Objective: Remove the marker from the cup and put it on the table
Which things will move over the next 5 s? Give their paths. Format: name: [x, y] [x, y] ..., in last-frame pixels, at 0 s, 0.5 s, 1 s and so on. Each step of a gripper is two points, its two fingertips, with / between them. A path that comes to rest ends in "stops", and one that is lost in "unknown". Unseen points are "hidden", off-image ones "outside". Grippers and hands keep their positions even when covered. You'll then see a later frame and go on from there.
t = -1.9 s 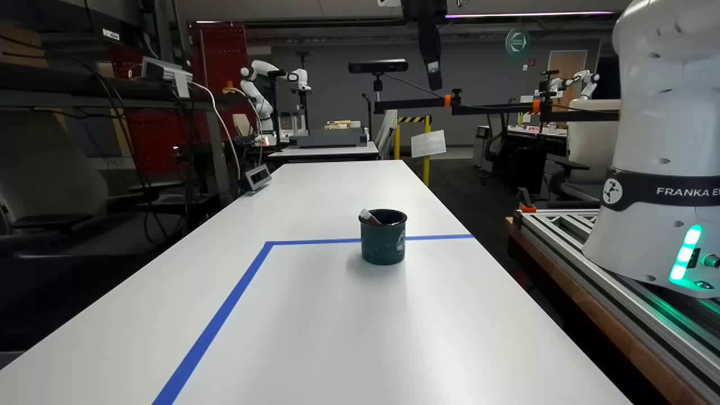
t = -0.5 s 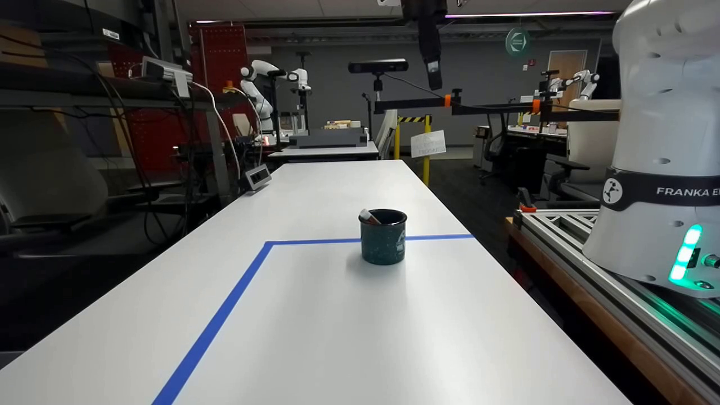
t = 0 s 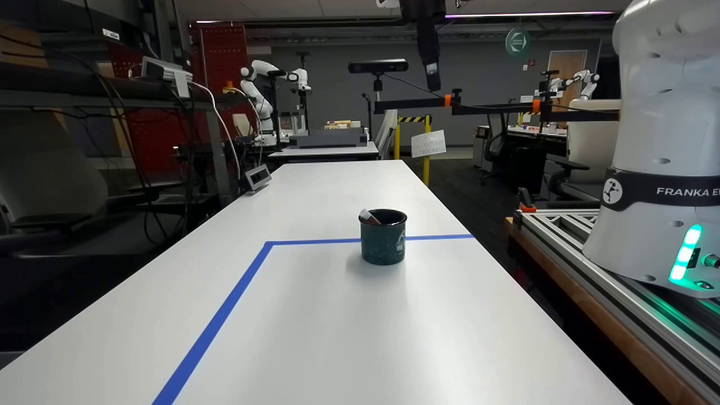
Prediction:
gripper: [435, 91]/[435, 90] [400, 113]/[403, 116] [393, 140]/[402, 146] [386, 150]/[393, 159] [382, 167]/[392, 177] [378, 182]/[391, 192] [378, 199]/[386, 207] [381, 206]/[384, 209] [379, 210]/[383, 214] stops

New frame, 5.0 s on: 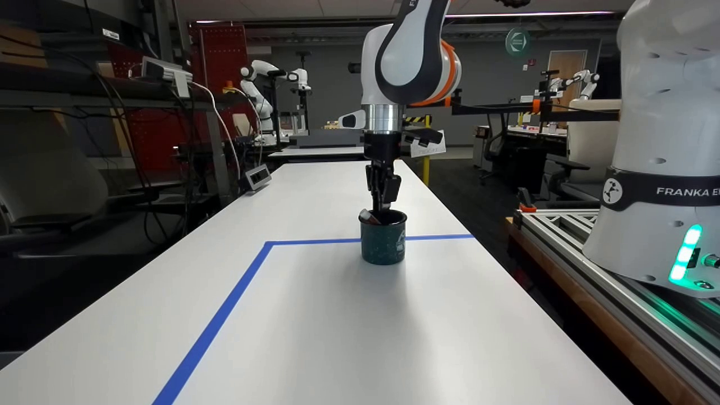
white marker with red cap: [380, 228] [380, 228] [380, 228] [380, 228] [387, 217] [385, 194] [388, 182] [382, 199] [370, 239] [362, 269] [352, 276]
gripper: [377, 213]/[384, 218] [374, 216]/[381, 222] [376, 221]/[382, 226] [376, 226]/[380, 229] [381, 215]/[385, 218] [381, 190]/[384, 193] [384, 180]/[389, 182] [377, 195]/[382, 197] [365, 234]/[369, 238] [357, 267]/[361, 272] [347, 275]/[350, 280]

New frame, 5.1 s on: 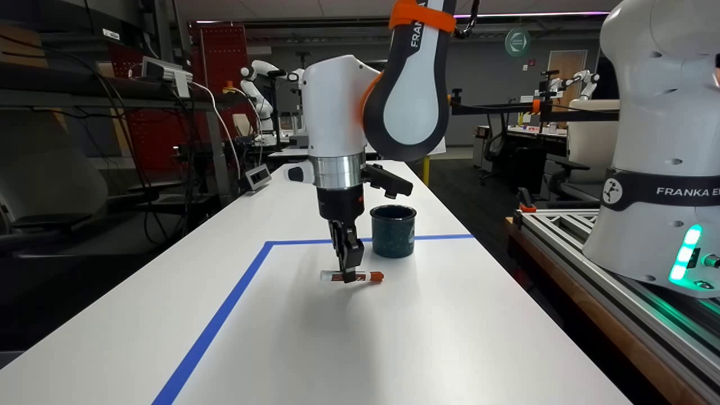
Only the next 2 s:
gripper: [346, 275]/[349, 280] [341, 264]/[353, 282] [358, 235]/[374, 257] [368, 208]/[378, 228] [371, 203]/[377, 222]

